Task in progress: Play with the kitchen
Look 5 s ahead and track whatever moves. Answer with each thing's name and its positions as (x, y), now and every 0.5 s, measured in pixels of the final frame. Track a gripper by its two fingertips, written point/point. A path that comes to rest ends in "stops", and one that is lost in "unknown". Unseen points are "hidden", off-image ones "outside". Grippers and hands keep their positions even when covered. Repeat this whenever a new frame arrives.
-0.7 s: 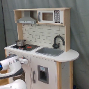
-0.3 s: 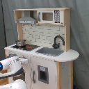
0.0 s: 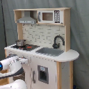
gripper: (24, 58)/(24, 58) (24, 58)/(24, 58) (24, 58)/(24, 58) (24, 58)/(24, 58) (24, 58)/(24, 58) (24, 58)/(24, 58) (24, 58)/(24, 58) (24, 58)/(24, 58) (24, 57)/(24, 58) (21, 54)/(23, 61) (18, 52)/(20, 60)

